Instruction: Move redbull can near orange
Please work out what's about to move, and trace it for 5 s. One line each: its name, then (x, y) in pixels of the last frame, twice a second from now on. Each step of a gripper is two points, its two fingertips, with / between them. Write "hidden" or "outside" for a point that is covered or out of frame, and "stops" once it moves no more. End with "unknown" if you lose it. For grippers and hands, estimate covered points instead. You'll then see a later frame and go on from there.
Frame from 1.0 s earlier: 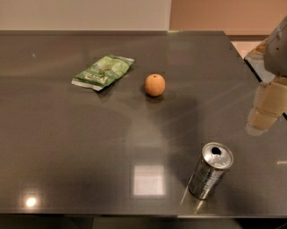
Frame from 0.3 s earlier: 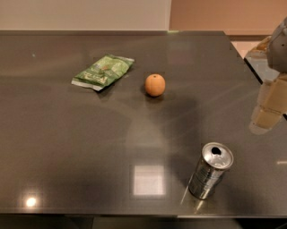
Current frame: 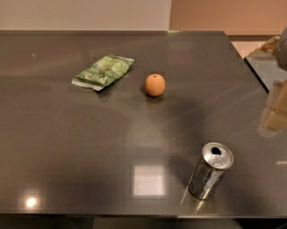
silver Red Bull can: (210, 171) (210, 171) (210, 171) (210, 171) (210, 171) (210, 171) (210, 171) (209, 170) (207, 166) (210, 145) (211, 117)
robot gripper: (249, 56)/(263, 135) (245, 66)/(269, 152) (236, 83)/(266, 176) (226, 99)/(259, 196) (218, 112)/(252, 212) (214, 114)/(246, 215) (208, 117)/(239, 218) (196, 137)/(211, 193) (191, 144)/(199, 178) (195, 127)/(199, 153) (199, 100)/(199, 120)

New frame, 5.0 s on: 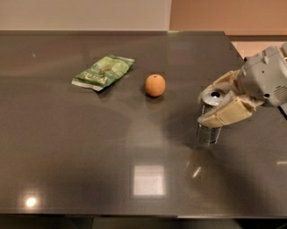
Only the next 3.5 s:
silver Red Bull can: (211, 117) (202, 106) (192, 94) (180, 81) (176, 79) (173, 79) stops
robot gripper: (199, 100)/(199, 120) (192, 91)/(191, 106) (186, 81)/(183, 93) (173, 71)/(170, 78) (169, 68)/(166, 76) (167, 68)/(164, 76) (167, 70)/(164, 77) (166, 70)/(163, 78)

